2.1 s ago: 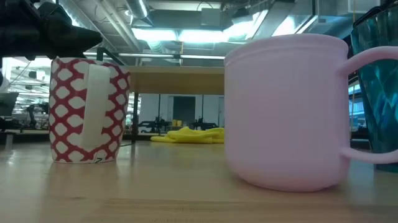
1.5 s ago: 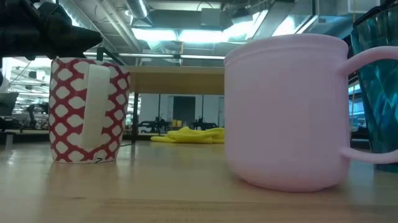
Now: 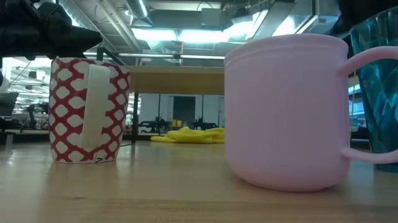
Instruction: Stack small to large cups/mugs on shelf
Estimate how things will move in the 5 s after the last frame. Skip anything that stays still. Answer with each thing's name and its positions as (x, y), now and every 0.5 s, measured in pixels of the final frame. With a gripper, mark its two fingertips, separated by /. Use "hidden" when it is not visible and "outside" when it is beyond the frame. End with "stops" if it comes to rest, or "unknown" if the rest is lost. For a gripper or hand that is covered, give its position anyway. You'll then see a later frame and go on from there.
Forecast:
robot's right gripper: outside outside outside outside outside outside outside outside (381, 8)/(392, 20) (395, 31)/outside outside

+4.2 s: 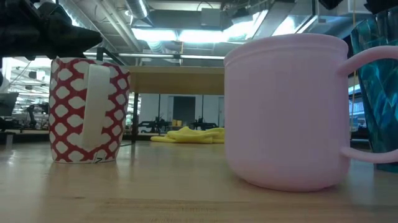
teal translucent plastic cup: (394, 90) (394, 90) (394, 90) (376, 75) (333, 55) (283, 34) (256, 25) (258, 29) (254, 27) (251, 26) (256, 25)
robot's right gripper: (392, 21)/outside outside outside (397, 47)/(397, 49) outside (269, 1)/(269, 2) (267, 18)/(268, 18) (274, 33)/(275, 34) (269, 17)/(270, 18) (269, 16)/(270, 18) (268, 20)/(269, 20)

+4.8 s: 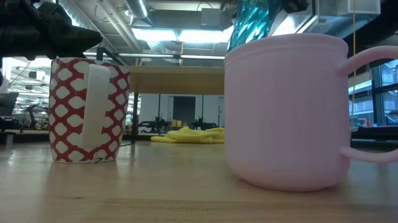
teal translucent plastic cup: (252, 25) (261, 23) (263, 20) (275, 15) (298, 16) (281, 18) (264, 21) (264, 25) (266, 27) (271, 30) (272, 30)
robot's right gripper: (268, 17)/(269, 18) (268, 20)/(269, 21) (266, 18)/(266, 19) (283, 2)/(282, 3) (303, 25)/(302, 27) (283, 21)/(283, 22) (266, 26)/(266, 27) (267, 26)/(267, 27) (275, 26)/(276, 26) (278, 29)/(279, 30) (280, 24)/(280, 25)

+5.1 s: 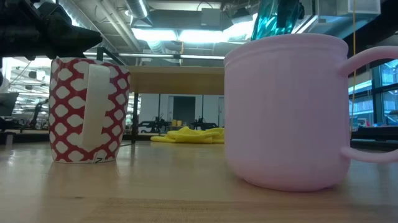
robot's left gripper: (100, 38)/(99, 36) (100, 34)/(99, 31) outside outside (180, 21)/(181, 19) (215, 44)/(215, 42) (226, 26)/(227, 24) (250, 33)/(251, 31) (245, 44)/(245, 43) (250, 58)/(250, 57) (252, 54)/(252, 54)

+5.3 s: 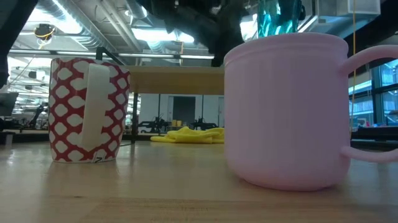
robot's left gripper: (257, 61)/(257, 61) (258, 64)/(258, 63) (254, 69)/(254, 69) (244, 69)/(244, 68) (225, 34)/(225, 34) (229, 48)/(229, 48) (234, 41)/(235, 41) (232, 44)/(233, 44) (207, 2)/(207, 2) (121, 15)/(121, 14) outside
robot's right gripper: (279, 21)/(279, 23) (276, 19)/(278, 24) (278, 23)/(279, 27) outside outside/(305, 3) (320, 28)/(321, 29) (301, 29)/(301, 29) (307, 35)/(307, 35) outside outside outside

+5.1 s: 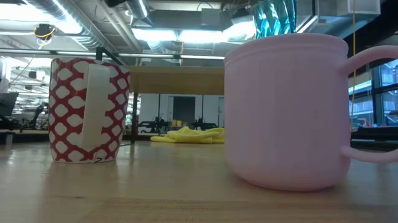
robot's left gripper: outside outside outside outside outside outside outside (51, 44)/(49, 43) (42, 61)/(40, 59) (76, 5)/(74, 3) (69, 9)/(66, 7)

